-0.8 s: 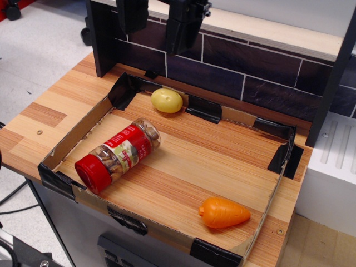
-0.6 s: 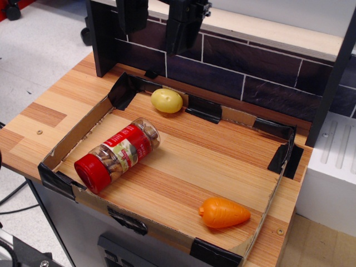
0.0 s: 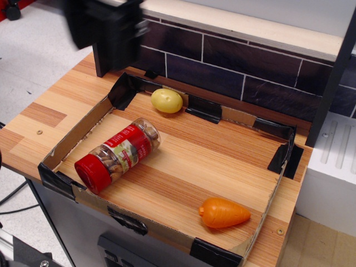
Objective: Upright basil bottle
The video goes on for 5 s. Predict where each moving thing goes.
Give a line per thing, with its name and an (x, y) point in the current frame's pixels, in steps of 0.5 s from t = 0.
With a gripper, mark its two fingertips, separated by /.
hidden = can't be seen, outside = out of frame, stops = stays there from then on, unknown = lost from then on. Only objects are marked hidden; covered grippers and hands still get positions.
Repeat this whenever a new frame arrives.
basil bottle with red cap: (118, 155) (118, 155) (118, 155) (118, 155) (118, 155) (116, 153) (115, 154) (107, 148) (87, 144) (85, 138) (97, 130)
black robot gripper: (82, 47)/(120, 69) (55, 83)/(90, 108) (51, 113)/(85, 136) (57, 140)/(89, 163) (63, 152)/(96, 176) (68, 162)/(101, 187) (69, 167)/(100, 192) (62, 154)/(95, 178) (57, 125)/(92, 149) (64, 106)/(100, 129) (76, 98)/(112, 119)

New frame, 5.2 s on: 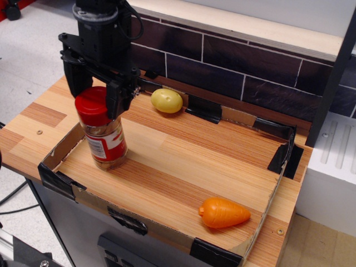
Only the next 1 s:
black robot gripper: (81, 97)/(116, 118) (74, 62)/(113, 82) (67, 26)/(111, 47)

